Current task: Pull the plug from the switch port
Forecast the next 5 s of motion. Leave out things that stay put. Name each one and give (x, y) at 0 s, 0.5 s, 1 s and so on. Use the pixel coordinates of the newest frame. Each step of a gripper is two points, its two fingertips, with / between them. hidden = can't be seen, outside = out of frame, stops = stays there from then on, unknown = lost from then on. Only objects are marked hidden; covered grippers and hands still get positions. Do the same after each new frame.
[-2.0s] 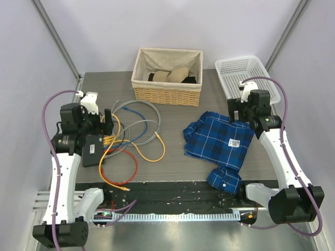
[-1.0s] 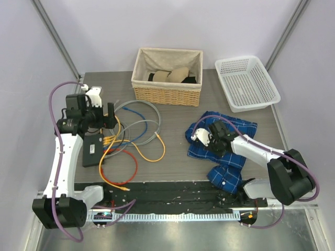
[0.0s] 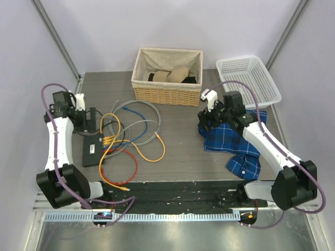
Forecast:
black network switch with attached cables: (93, 151) (93, 151) (97, 149) (108, 147) (119, 145) (129, 144) stops
robot's left gripper: (76, 132)/(95, 130) (77, 148)/(94, 140) (87, 151)/(102, 142) (103, 146)/(119, 140) (110, 146)/(125, 141) (121, 143)/(136, 141) (123, 143)/(138, 141) (111, 142)/(126, 137) (110, 118)/(124, 113) (108, 116)/(122, 111) (117, 128)/(128, 121)
robot's right gripper: (199, 125)/(208, 115) (180, 111)/(189, 104) (179, 113)/(188, 106) (180, 114)/(188, 107) (180, 115)/(188, 107) (180, 116)/(188, 108) (180, 116)/(189, 108) (178, 114)/(186, 106) (164, 102)/(176, 94) (159, 106)/(168, 97) (146, 118)/(150, 110)

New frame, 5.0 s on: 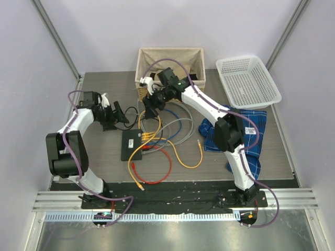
robot's left gripper: (117, 128)/(128, 121) (117, 135)/(128, 127) (122, 138)/(131, 132) (123, 138)/(130, 133) (123, 138)/(130, 134) (124, 138)/(130, 134) (127, 137)/(133, 134) stops
robot's right gripper: (146, 118)/(150, 110) (145, 126)/(147, 121) (144, 132)/(148, 129) (145, 135)/(149, 132) (144, 137)/(148, 135) (144, 136)/(147, 134) (147, 135)/(149, 134) (146, 135)/(149, 134) (147, 135)/(148, 134) stops

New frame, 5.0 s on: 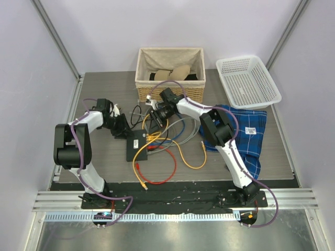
robot's left gripper: (128, 138)/(134, 135) (128, 138)/(134, 135) (128, 138)/(135, 134) (129, 138)/(135, 134) (129, 138)/(135, 134) (129, 138)/(136, 135) (130, 138)/(137, 135) (132, 139)/(138, 136) (132, 136)/(133, 136) (138, 140)/(138, 140) (140, 140)/(140, 140)
robot's right gripper: (149, 135)/(150, 134) (149, 134)/(150, 134) (148, 134)/(150, 134) (147, 135)/(149, 134) (145, 138)/(148, 137) (147, 139)/(149, 138) (150, 142)/(151, 141) stops

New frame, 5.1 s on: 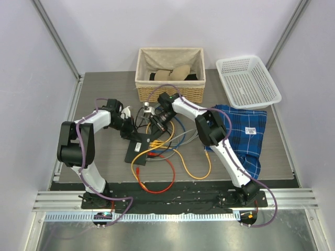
black network switch with attached cables: (138, 149) (143, 149) (144, 146) (145, 146) (149, 150) (152, 152) (151, 150) (151, 150) (151, 150) (153, 149) (154, 149)
robot's left gripper: (141, 140)/(141, 140) (142, 140)/(142, 140) (140, 137)/(140, 137) (140, 137)/(140, 137) (140, 137)/(140, 137) (137, 140)/(137, 140) (130, 135)/(139, 132) (139, 141)/(145, 137) (141, 141)/(147, 136) (145, 139)/(146, 138) (145, 138)/(146, 138)
robot's right gripper: (153, 141)/(153, 141) (157, 142)/(158, 142) (155, 133)/(155, 133) (159, 137)/(160, 137) (160, 139)/(160, 139) (161, 137)/(161, 137) (164, 137)/(164, 137) (159, 136)/(159, 136) (160, 133)/(162, 130) (165, 133)/(167, 130) (166, 135)/(168, 132)

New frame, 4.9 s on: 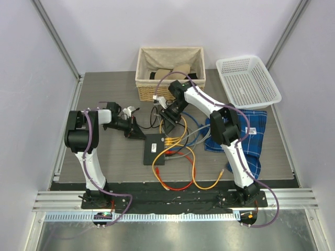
black network switch with attached cables: (154, 149) (154, 149) (154, 149) (152, 146) (153, 143) (141, 131) (112, 95) (97, 98) (124, 129) (137, 150) (136, 159)
robot's left gripper: (145, 138)/(146, 138) (145, 138)/(146, 138) (143, 139)/(149, 134) (144, 140)/(149, 135) (147, 137)/(148, 136) (137, 123)/(139, 124) (110, 86)/(114, 88) (93, 89)/(98, 93) (133, 124)/(135, 129) (143, 137)/(148, 149) (129, 138)/(137, 157)
robot's right gripper: (166, 134)/(168, 131) (169, 140)/(170, 139) (167, 138)/(168, 138) (165, 133)/(165, 133) (167, 132)/(167, 131) (149, 101)/(154, 94) (156, 75)/(162, 70) (164, 66)/(171, 62) (164, 74)/(171, 70) (168, 82)/(175, 79) (169, 89)/(175, 87)

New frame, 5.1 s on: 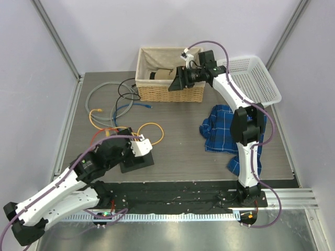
black network switch with attached cables: (136, 159) (136, 159) (136, 159) (136, 159) (136, 159) (148, 147) (154, 140) (154, 140) (154, 140) (153, 142) (152, 144)
robot's left gripper: (127, 135)/(137, 153) (119, 128)/(132, 133) (114, 148)/(117, 150) (111, 153)/(114, 155) (113, 153)/(117, 155) (131, 157)/(135, 161) (146, 138)/(150, 143) (141, 123)/(146, 127) (144, 114)/(146, 115) (144, 123)/(145, 125) (142, 130)/(144, 131)
robot's right gripper: (168, 90)/(175, 88) (162, 127)/(165, 124) (167, 140)/(168, 139) (168, 157)/(168, 157) (161, 172)/(161, 172) (160, 153)/(160, 153) (174, 131)/(174, 131) (174, 125)/(174, 125) (171, 134)/(171, 134) (169, 135)/(169, 135) (162, 127)/(162, 127)

